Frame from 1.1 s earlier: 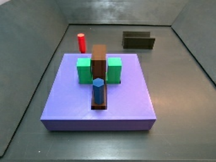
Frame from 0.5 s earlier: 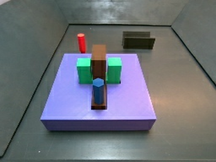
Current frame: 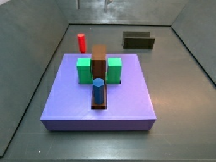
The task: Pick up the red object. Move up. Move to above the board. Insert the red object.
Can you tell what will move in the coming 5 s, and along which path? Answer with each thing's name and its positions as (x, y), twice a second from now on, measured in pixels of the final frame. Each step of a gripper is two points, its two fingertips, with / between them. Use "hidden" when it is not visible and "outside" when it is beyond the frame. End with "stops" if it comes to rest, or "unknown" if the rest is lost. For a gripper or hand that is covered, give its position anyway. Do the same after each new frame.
red cylindrical peg: (82, 47) (82, 47) (82, 47) (82, 47) (82, 47) (82, 47) (82, 47) (78, 47) (78, 46) (77, 46) (76, 33)
gripper: (105, 10)/(79, 8) (99, 24)/(73, 22) (95, 34)/(68, 33) (92, 40)/(67, 38) (91, 45)/(66, 43) (90, 48)/(66, 47) (89, 49)/(65, 47) (82, 48)/(71, 48) (83, 48)/(72, 47) (82, 47)/(71, 47) (82, 37)/(70, 36)

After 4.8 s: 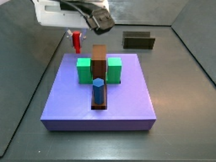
red cylindrical peg: (77, 45) (73, 15) hidden hidden hidden (105, 7) (105, 23) (104, 35) (104, 40) (103, 42) (102, 43)
gripper: (83, 46)/(72, 45) (79, 13)/(66, 13) outside outside outside outside (112, 25)/(97, 24) (111, 38)/(97, 37) (110, 41)/(97, 40) (110, 41)/(96, 40) (108, 42)/(94, 41)

